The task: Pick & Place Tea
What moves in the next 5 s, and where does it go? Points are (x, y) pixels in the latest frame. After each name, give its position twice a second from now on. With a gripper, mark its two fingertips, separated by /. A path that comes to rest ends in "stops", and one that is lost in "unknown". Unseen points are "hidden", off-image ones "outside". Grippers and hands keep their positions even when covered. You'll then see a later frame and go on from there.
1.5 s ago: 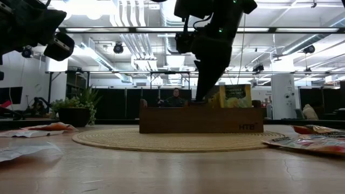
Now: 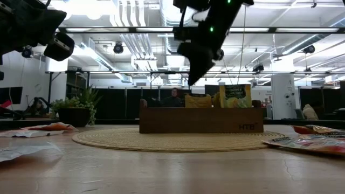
robot's right gripper: (190, 86)/(191, 86) (197, 55)/(197, 55) (218, 42)/(218, 42) (238, 30)/(238, 30) (276, 7)/(276, 7) outside outside outside outside outside/(320, 112) outside/(332, 152)

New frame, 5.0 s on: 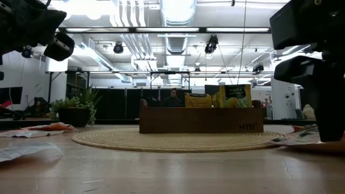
orange tea packet: (315, 142) (268, 103) (221, 63) (198, 68) (196, 75) (197, 77) (194, 88) (195, 95) (195, 102) stops
robot's right gripper: outside/(332, 152) (320, 127)/(317, 126) (221, 59)/(221, 59) (203, 73)/(203, 73) (199, 80)/(199, 79) (200, 82)/(201, 82) (198, 91)/(198, 91) (198, 92)/(198, 91) (197, 99)/(201, 94) (198, 96)/(203, 88) (201, 76)/(206, 74)

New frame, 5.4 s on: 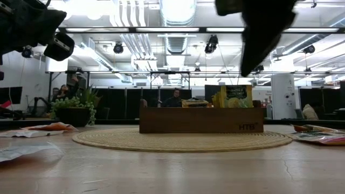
red and black tea packet: (321, 138) (321, 138) (321, 138) (322, 138) (318, 129) (283, 90) (248, 50) (218, 21) (211, 39) (205, 57) (199, 69)
robot's right gripper: (243, 71)/(243, 76) (300, 63)/(289, 68) (309, 92)/(301, 90) outside outside (298, 81)/(298, 81) (236, 31)/(236, 31) (229, 35)/(229, 35) (217, 59)/(217, 58) (210, 71)/(210, 71) (205, 82)/(205, 82)

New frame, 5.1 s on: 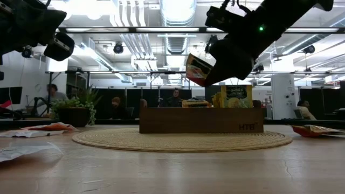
red and black tea packet: (200, 71) (199, 72) (197, 77) (196, 82) (196, 84) (196, 88) (197, 91) (195, 103) (195, 106) stops
robot's right gripper: (206, 84)/(206, 84) (206, 87)/(206, 87) (203, 93)/(203, 93) (203, 96)/(203, 96) (203, 96)/(203, 96) (204, 95)/(204, 95) (208, 93)/(209, 93) (206, 95)/(210, 90) (199, 93)/(204, 88) (198, 95)/(198, 94) (187, 85)/(188, 85)

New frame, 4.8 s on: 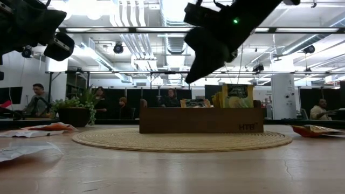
robot's right gripper: (188, 83)/(188, 83) (197, 114)/(197, 114) (194, 108)/(194, 108) (191, 90)/(191, 90) (204, 59)/(204, 59) (230, 47)/(230, 47) (238, 30)/(238, 30) (251, 5)/(251, 5) outside outside outside

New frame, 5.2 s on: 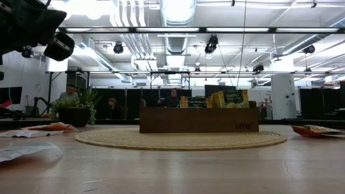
red and orange tea packet: hidden hidden hidden hidden hidden hidden hidden (288, 81) (239, 78) (206, 62) (190, 73)
robot's right gripper: outside outside outside outside outside outside outside outside (247, 73)/(247, 73) (210, 57)/(210, 56) (191, 68)/(190, 68)

